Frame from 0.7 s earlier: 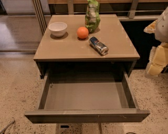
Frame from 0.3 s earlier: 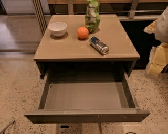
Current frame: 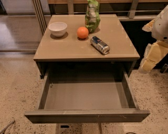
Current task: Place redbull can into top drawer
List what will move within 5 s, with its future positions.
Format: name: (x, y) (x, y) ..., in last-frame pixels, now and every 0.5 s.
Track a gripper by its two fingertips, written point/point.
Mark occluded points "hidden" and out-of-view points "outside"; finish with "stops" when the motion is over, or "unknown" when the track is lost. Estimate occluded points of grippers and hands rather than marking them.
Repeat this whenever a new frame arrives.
robot gripper: (142, 71)/(143, 29) (124, 60)/(134, 26) (108, 55)/(123, 28) (103, 53)/(119, 27) (100, 54)/(116, 30) (98, 56)/(115, 33) (98, 53)/(111, 37) (99, 50)/(108, 41) (100, 49)/(109, 41) (101, 50)/(109, 42) (101, 51)/(109, 43)

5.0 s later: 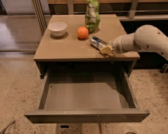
blue and silver Red Bull can: (101, 44) (102, 42) (102, 44) (102, 47) (101, 56) (101, 67) (99, 73) (98, 80) (96, 85) (94, 88) (94, 88)
robot gripper: (101, 51)/(109, 43) (104, 49)/(111, 39) (105, 50)/(111, 41) (106, 54)/(110, 43) (106, 63)/(109, 52) (106, 73)/(108, 62) (104, 79)/(106, 68) (103, 85)/(103, 74) (101, 90)/(101, 79) (99, 92)/(98, 82) (98, 93)/(98, 83)

